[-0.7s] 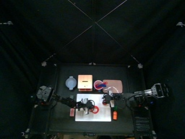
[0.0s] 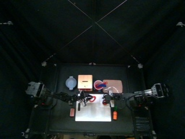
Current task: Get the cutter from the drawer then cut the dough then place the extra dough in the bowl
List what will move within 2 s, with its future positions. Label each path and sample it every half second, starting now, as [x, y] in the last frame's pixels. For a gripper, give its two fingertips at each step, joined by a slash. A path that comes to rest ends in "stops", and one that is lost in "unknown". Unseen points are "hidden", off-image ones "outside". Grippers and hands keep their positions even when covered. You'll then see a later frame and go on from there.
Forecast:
red dough ring: [92, 99] [86, 86] [76, 81] [72, 82] [74, 83]
left gripper: [93, 97]/[93, 98] [86, 83]/[86, 84] [76, 78]/[76, 79] [71, 79]/[72, 80] [73, 80]/[74, 81]
right gripper: [102, 99]/[103, 103] [101, 97]/[102, 101] [101, 97]/[101, 101] [100, 96]/[101, 100] [99, 96]/[99, 99]

